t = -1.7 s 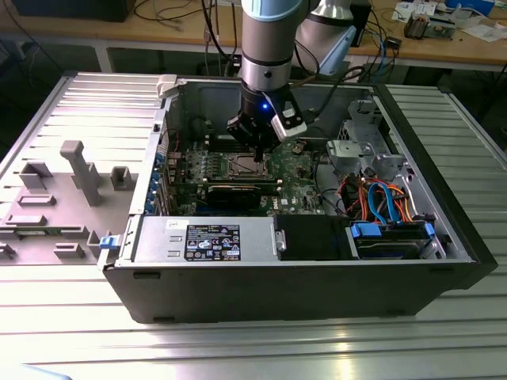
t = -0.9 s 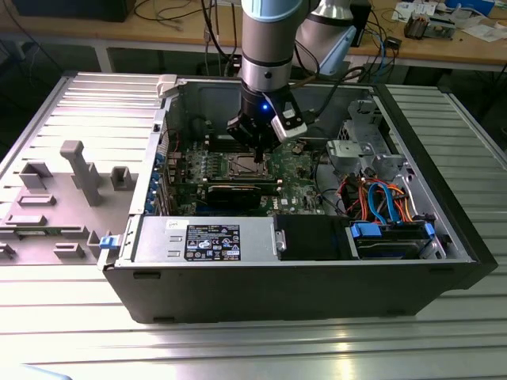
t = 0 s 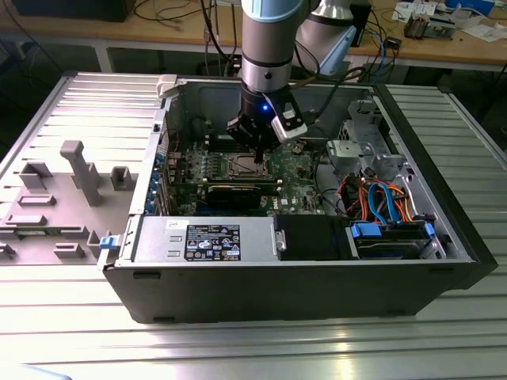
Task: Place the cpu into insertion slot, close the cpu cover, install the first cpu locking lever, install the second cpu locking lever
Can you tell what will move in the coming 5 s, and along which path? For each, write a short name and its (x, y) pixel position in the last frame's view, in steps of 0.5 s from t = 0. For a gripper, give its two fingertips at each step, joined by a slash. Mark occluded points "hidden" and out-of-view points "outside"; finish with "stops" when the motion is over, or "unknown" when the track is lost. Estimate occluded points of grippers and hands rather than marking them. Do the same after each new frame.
metal cpu locking lever: (262, 165) (262, 165) (262, 165) (262, 165) (262, 165) (260, 166) (257, 166) (254, 167) stops
gripper: (259, 160)/(258, 160) (259, 160)/(258, 160) (259, 161)/(258, 161) (259, 161)/(258, 161) (259, 162)/(259, 162) (259, 163)/(259, 163) (252, 166)/(252, 166) (248, 169)/(247, 169) (243, 169)/(243, 169) stops

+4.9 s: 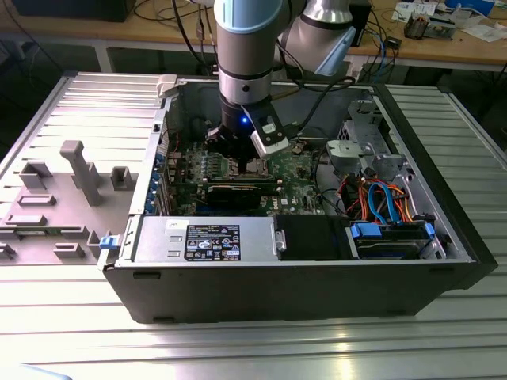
gripper: (243, 169)/(243, 169) (242, 169)/(242, 169) (240, 170)/(240, 170) (240, 170)/(240, 170) (240, 170)/(240, 170) (240, 170)/(239, 170) (239, 170)/(238, 170) (236, 170)/(236, 170) (235, 172)/(235, 172) (232, 174)/(232, 174) (230, 174)/(230, 174)

